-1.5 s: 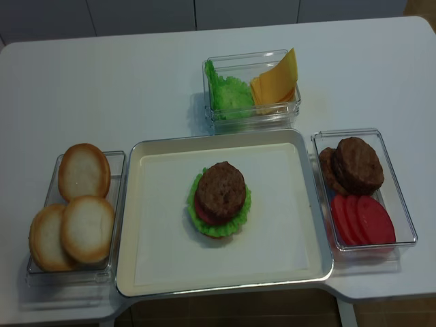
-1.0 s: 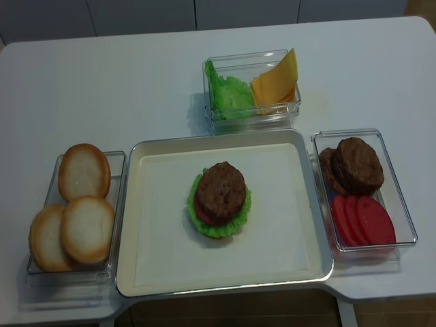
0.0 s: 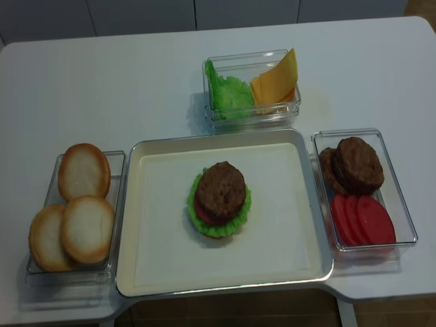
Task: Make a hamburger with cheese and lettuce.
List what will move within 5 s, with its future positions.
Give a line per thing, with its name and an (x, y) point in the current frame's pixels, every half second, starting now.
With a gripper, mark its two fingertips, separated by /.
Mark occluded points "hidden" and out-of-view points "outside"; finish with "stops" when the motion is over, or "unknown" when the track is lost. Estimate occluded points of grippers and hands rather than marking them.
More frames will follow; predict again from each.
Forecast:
black robot gripper: outside outside (384, 117)/(388, 108) (353, 75)/(356, 67) (306, 43)/(308, 36) (291, 47)/(293, 41) (290, 50)/(292, 44) (289, 52)/(291, 47) (288, 55)/(290, 49) (289, 56)/(290, 52) (287, 56)/(288, 53)

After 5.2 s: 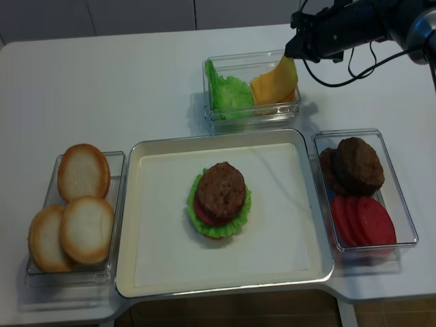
yellow cheese slice: (279, 78) (286, 66) (292, 55) (299, 47) (308, 43) (316, 45) (299, 98) (264, 156) (236, 174) (228, 182) (219, 194)
black robot gripper: (285, 56)/(286, 52) (288, 40)/(289, 37) (291, 25)/(292, 21) (296, 14)/(297, 11) (303, 7)/(304, 5) (310, 5)/(311, 4) (291, 61)/(291, 56) (249, 125)/(247, 120) (220, 143)/(218, 139) (212, 151)/(209, 146) (203, 165)/(201, 161)

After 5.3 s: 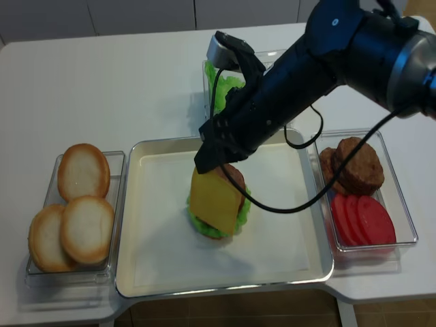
yellow cheese slice: (215, 200) (213, 198) (212, 208) (214, 204) (219, 197) (220, 190) stops
black robot gripper: (199, 172)/(197, 168) (199, 172)/(197, 168) (201, 177)/(199, 173) (204, 171)/(202, 167) (212, 163)/(210, 159) (215, 157)/(213, 152) (217, 158)/(214, 153) (218, 162)/(214, 156) (218, 164)/(213, 155) (228, 163)/(223, 152) (284, 144)/(277, 129)

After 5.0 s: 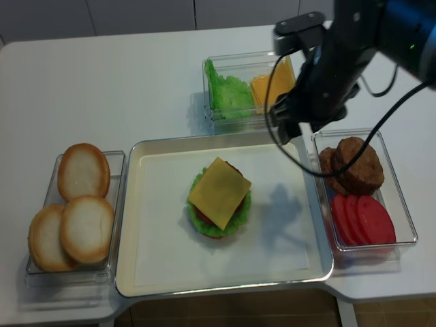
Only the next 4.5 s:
black robot gripper: (284, 144)/(277, 129) (346, 158)/(340, 141) (394, 201)/(392, 184) (430, 292)/(431, 274) outside outside outside outside outside outside

